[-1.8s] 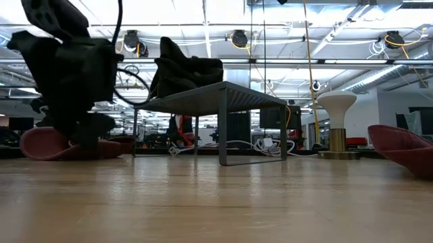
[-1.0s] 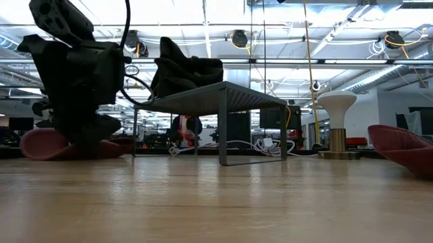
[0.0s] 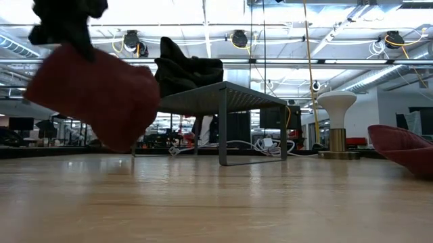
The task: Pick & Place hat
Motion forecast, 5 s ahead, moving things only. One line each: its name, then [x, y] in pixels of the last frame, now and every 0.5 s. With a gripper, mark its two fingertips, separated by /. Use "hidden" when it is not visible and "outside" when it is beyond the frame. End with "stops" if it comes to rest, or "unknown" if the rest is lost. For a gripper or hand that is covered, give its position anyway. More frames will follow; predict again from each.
robot's left gripper: [90, 62]/[90, 62] outside outside outside outside outside outside outside outside outside outside

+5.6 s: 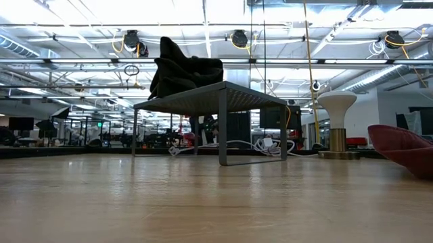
maroon bucket hat: hidden hidden hidden [216, 5] [220, 6] [225, 9] [227, 18] [229, 38] [231, 48] [237, 53] [237, 62]
robot's left gripper: outside outside outside outside outside outside outside outside [228, 15]/[227, 15] [235, 3]/[234, 3] [227, 34]/[226, 34]

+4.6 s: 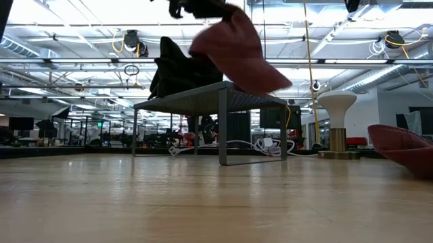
maroon bucket hat: [238, 54] [237, 64] [235, 68] [234, 68] [234, 68] [230, 68] [228, 69] [227, 71] [226, 72] [225, 73] [225, 76]
robot's left gripper: [232, 13]/[231, 14] [226, 37]/[225, 37] [218, 49]/[217, 50] [219, 49]/[218, 50] [218, 50]/[217, 51] [221, 48]/[220, 49] [223, 47]/[219, 51] [217, 48]/[218, 52] [217, 33]/[227, 28] [230, 55]/[240, 49] [234, 59]/[244, 53]
robot's right gripper: outside outside outside [274, 33]/[274, 41] [290, 70]/[291, 76] [278, 91]/[280, 96] [269, 79]/[271, 85] [267, 76]/[269, 82] [265, 74]/[266, 80] [263, 72]/[264, 78] [296, 91]/[300, 97]

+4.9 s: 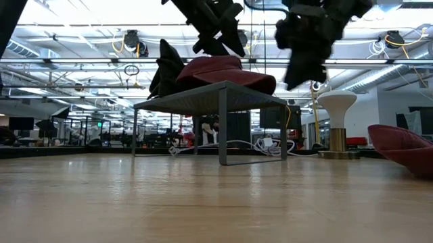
maroon bucket hat: [413, 151] [413, 151] [413, 151] [413, 151] [413, 151] [410, 154] [399, 137] [371, 57] [301, 6] hidden hidden
robot's left gripper: [234, 61]/[244, 55] [235, 38]/[244, 30] outside outside outside outside outside outside outside outside outside
robot's right gripper: [282, 84]/[285, 90] [332, 88]/[336, 94] [348, 79]/[341, 87] [404, 99]/[376, 111] [408, 132]/[378, 140] [413, 145]/[388, 154] [404, 125]/[403, 125] [385, 21]/[385, 21] outside outside outside

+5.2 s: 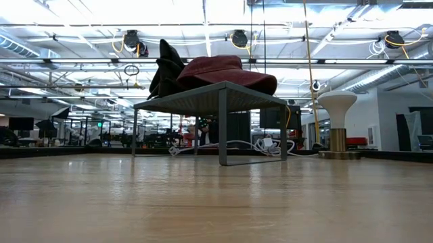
maroon bucket hat: hidden hidden hidden hidden hidden hidden hidden hidden hidden [246, 1] [232, 6]

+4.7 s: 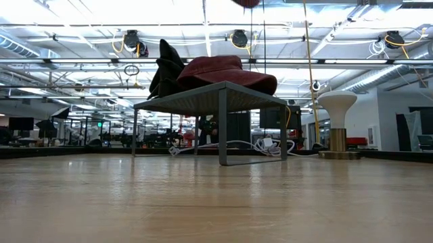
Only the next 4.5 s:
maroon bucket hat: [246, 1] [223, 9] [200, 16] [193, 21] [223, 20] [229, 32] [231, 33] [230, 36] [229, 50] [228, 65]
robot's left gripper: outside outside outside outside outside outside outside [234, 2]/[234, 2] [223, 39]/[223, 39] [218, 62]/[219, 62]

